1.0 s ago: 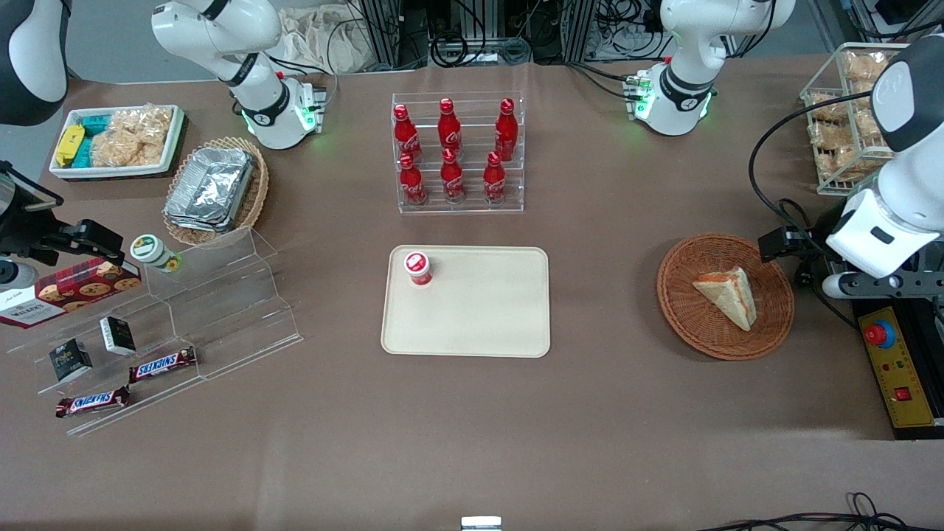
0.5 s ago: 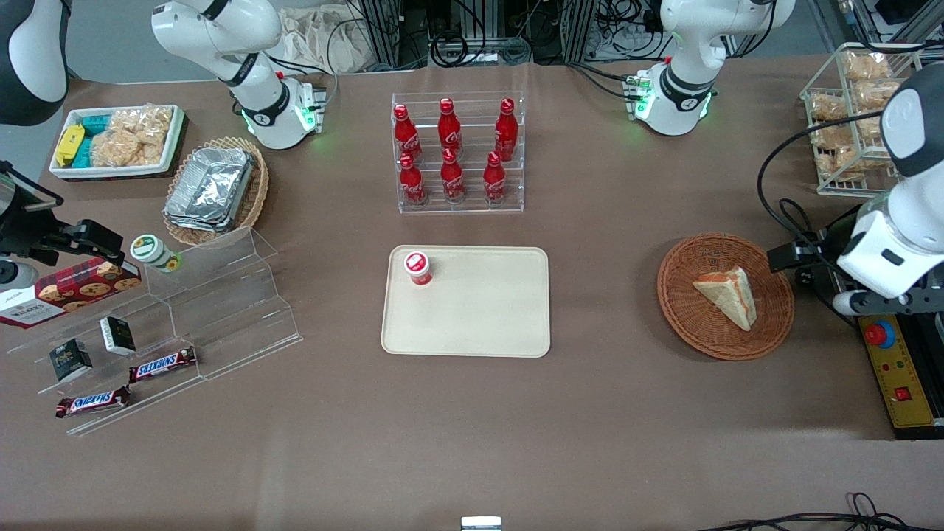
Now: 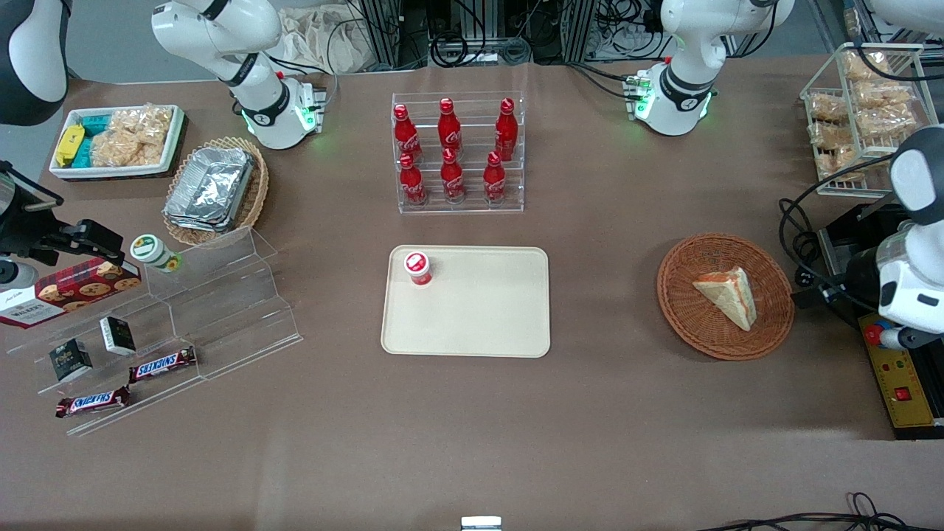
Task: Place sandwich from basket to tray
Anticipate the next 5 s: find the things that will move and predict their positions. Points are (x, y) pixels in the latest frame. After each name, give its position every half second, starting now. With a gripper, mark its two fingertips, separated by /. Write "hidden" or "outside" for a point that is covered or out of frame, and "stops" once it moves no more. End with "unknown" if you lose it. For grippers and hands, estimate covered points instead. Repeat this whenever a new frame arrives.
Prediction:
triangular wrapped sandwich: (729, 296) (729, 296) (729, 296) (729, 296) (729, 296) (734, 300) (752, 302) (722, 297) (586, 299) hidden hidden
gripper: (798, 308)/(843, 288) (770, 317)/(799, 284) (739, 314)/(764, 285) (730, 305)/(754, 276) (724, 303)/(745, 277) (732, 300)/(741, 290) (762, 298)/(769, 292) (724, 283)/(734, 280) (565, 280)/(575, 279) (524, 303)/(532, 302) (516, 305)/(524, 304)

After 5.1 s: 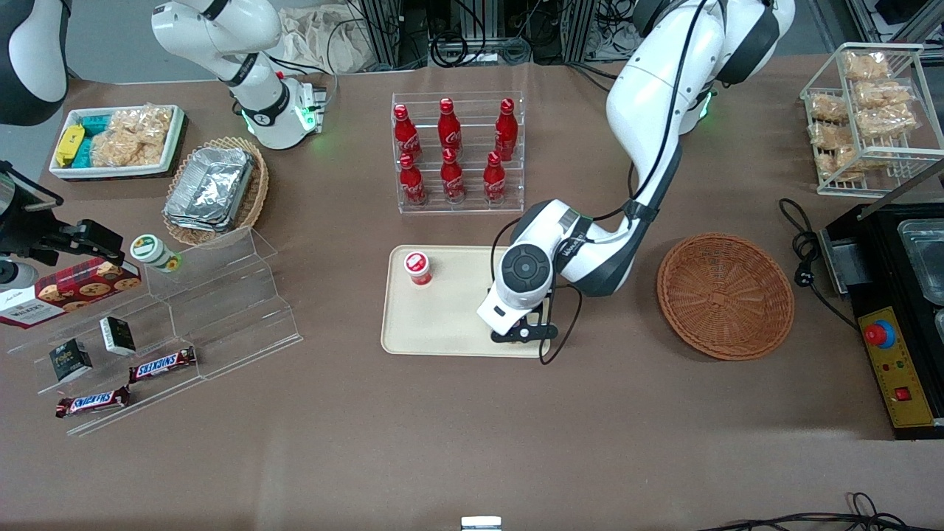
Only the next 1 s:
gripper: (515, 303)/(522, 303) (509, 303)/(537, 300) (543, 298)/(588, 293)

